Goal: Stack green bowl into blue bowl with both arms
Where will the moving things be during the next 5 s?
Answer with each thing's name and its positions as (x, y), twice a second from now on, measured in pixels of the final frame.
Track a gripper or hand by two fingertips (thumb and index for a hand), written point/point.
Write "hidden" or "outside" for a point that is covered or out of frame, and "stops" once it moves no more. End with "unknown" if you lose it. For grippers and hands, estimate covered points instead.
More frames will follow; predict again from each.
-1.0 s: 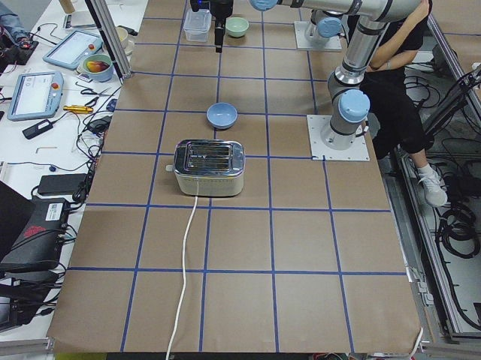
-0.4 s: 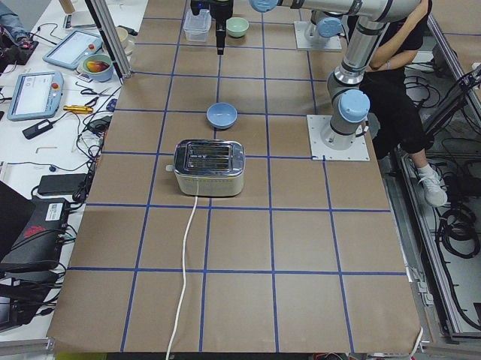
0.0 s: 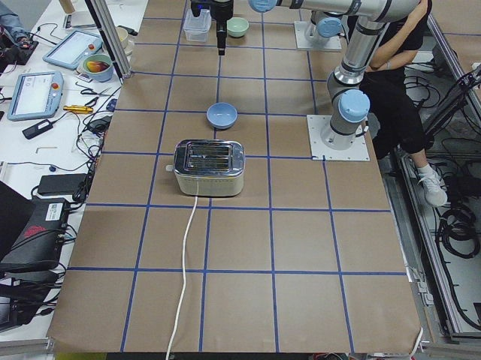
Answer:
blue bowl: (222, 115) (222, 115) (222, 115) (222, 115) (222, 115) (224, 100) (226, 79) (228, 66) (227, 69) stops
green bowl: (237, 27) (237, 27) (237, 27) (237, 27) (237, 27) hidden hidden hidden hidden hidden (224, 47)
left gripper: (222, 56)/(222, 51) (224, 70)/(223, 65) (225, 84)/(224, 78) (226, 95)/(225, 90) (226, 107)/(225, 102) (226, 93)/(226, 89) (227, 72)/(226, 69) (226, 57)/(225, 54) (222, 59)/(221, 54) (218, 59)/(218, 54) (217, 57)/(217, 51)
right gripper: outside outside outside outside (232, 22)/(231, 18) outside outside outside outside outside (224, 44)/(224, 40)

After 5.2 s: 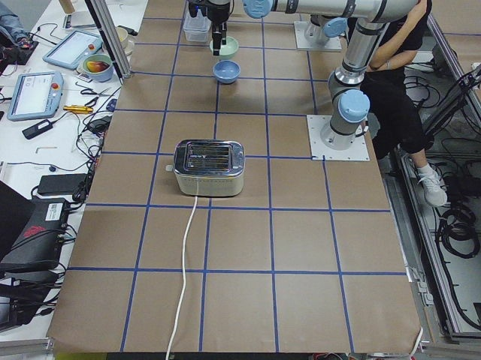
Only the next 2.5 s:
green bowl: (224, 47) (225, 56) (226, 65) stops
right gripper: (224, 44)/(224, 40) (225, 51)/(224, 47) (225, 58)/(225, 54) (225, 54)/(224, 50) (224, 47)/(224, 43) (224, 47)/(224, 43)
human hand on the left: (415, 4)/(420, 0) (417, 4)/(421, 1) (418, 5)/(423, 1) (426, 20)/(431, 19) (433, 41)/(440, 44) (413, 82)/(417, 88)

